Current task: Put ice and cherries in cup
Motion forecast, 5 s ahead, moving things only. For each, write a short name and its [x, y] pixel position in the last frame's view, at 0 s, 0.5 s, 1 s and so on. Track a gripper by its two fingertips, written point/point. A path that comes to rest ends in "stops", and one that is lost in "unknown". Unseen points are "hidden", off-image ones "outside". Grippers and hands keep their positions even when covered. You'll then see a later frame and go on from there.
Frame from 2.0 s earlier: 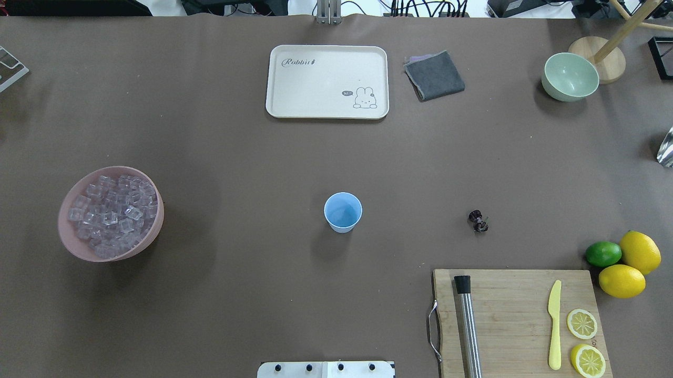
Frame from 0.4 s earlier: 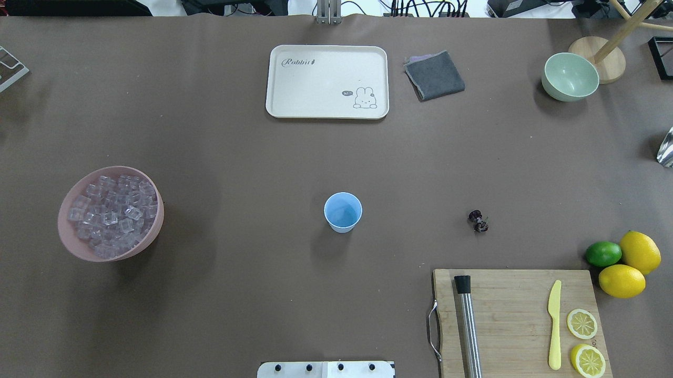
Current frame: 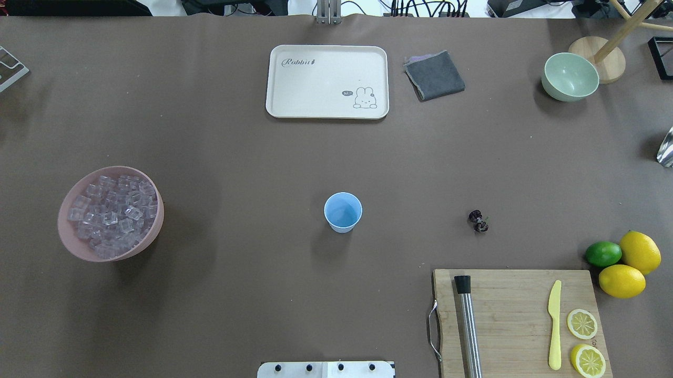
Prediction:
clear ice cube: [133, 213] [133, 213] [133, 213] [133, 213] [133, 213] [133, 213] [133, 213] [133, 213] [132, 215] [131, 218] [149, 207]
robot's left gripper: outside outside outside [14, 174]/[55, 175] [76, 199]/[117, 190] [95, 211]/[133, 205] [113, 221]/[140, 216] [115, 225]/[140, 221] [116, 225]/[138, 222] [124, 222]/[134, 221] [137, 206]/[147, 204]

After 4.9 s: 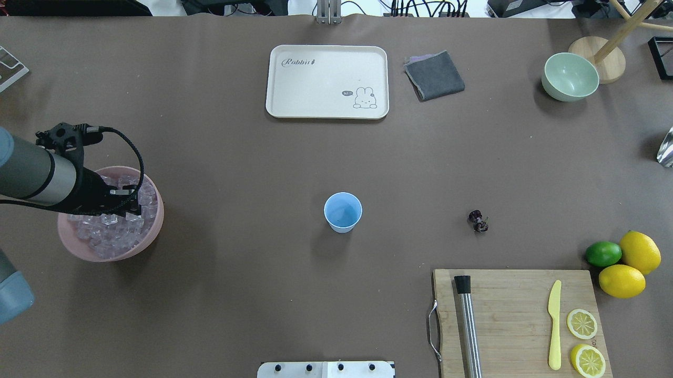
clear ice cube: [133, 214] [204, 183] [288, 182] [335, 191] [339, 199] [340, 212] [341, 219] stops
robot's left gripper: [130, 212]/[140, 211] [198, 178]/[209, 176] [289, 178]/[300, 176] [330, 189]/[340, 187] [333, 192]/[344, 190] [320, 188]/[352, 183] [228, 180]/[260, 180] [127, 184]/[160, 191] [95, 202]/[129, 206] [107, 211]/[138, 213] [123, 222]/[146, 223]

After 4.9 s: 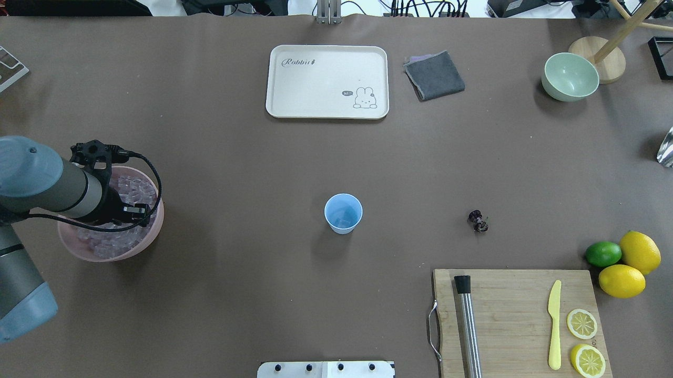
clear ice cube: [140, 209] [140, 209] [140, 209] [140, 209] [140, 209] [135, 209] [153, 195] [241, 193] [317, 205] [339, 213] [342, 215]
robot's left gripper: [120, 220]/[146, 221] [137, 222]/[137, 222] [129, 215]/[130, 215] [119, 213]/[147, 215] [121, 214]/[145, 216] [127, 212]/[139, 213] [139, 195]/[151, 195] [242, 196]/[255, 194] [312, 209]/[325, 207] [327, 215]/[340, 213] [334, 209]/[346, 206]

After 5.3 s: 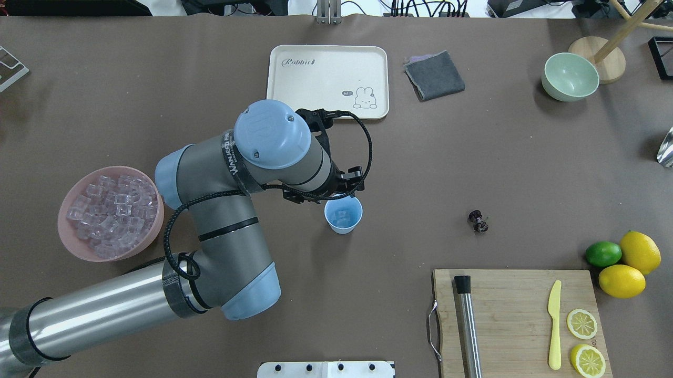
clear ice cube: [124, 200] hidden [124, 200] [124, 200] [124, 200] [124, 200] [124, 200] [124, 202] [176, 205] [247, 206] [319, 207]
robot's left gripper: [321, 198]/[347, 193] [239, 191]/[270, 191] [126, 186]/[157, 193] [98, 194]/[129, 198] [102, 197]/[132, 200] [111, 195]/[138, 197] [114, 197]/[132, 199] [119, 199]/[130, 200] [149, 186]/[161, 186] [256, 199]/[267, 198] [319, 207]/[330, 205]

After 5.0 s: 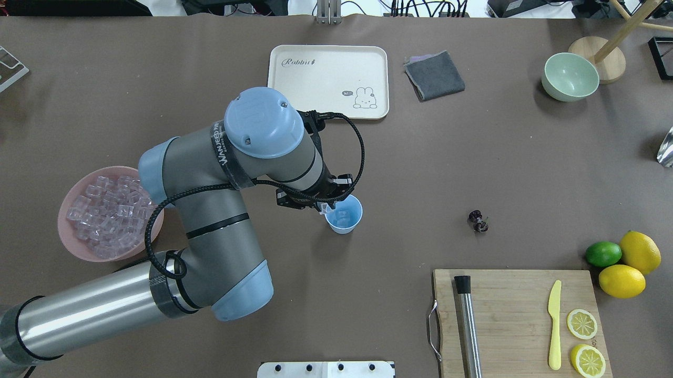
clear ice cube: [323, 207] [334, 205] [338, 219] stops
dark cherries: [478, 220] [478, 220] [478, 220] [478, 220] [478, 222] [469, 215] [416, 207] [370, 214] [350, 218] stops
robot's left gripper: [320, 207]/[330, 205] [329, 204]/[339, 202] [319, 200]/[347, 195] [299, 192]/[341, 184] [295, 192]/[337, 184] [279, 192]/[321, 184] [222, 196]/[265, 193] [202, 200]/[245, 201] [201, 201]/[244, 202] [198, 200]/[241, 201] [184, 185]/[227, 186]
robot's right gripper: outside [606, 177]/[638, 173] [510, 186]/[546, 186] [471, 213]/[502, 211] [479, 218]/[486, 217] [477, 213]/[478, 213] [415, 197]/[416, 197] [363, 211]/[364, 211] [348, 216]/[349, 217] [336, 205]/[338, 205] [331, 196]/[348, 198]

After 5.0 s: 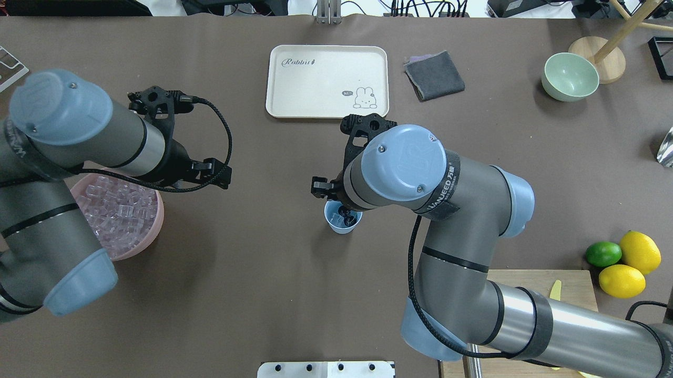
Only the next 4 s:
robot's left gripper: [182, 183]/[225, 184] [117, 143]/[160, 147] outside/[12, 142] outside outside stops
robot's right gripper: [331, 194]/[350, 197] [401, 146]/[445, 152] [575, 123]/[615, 116] outside outside outside outside outside outside

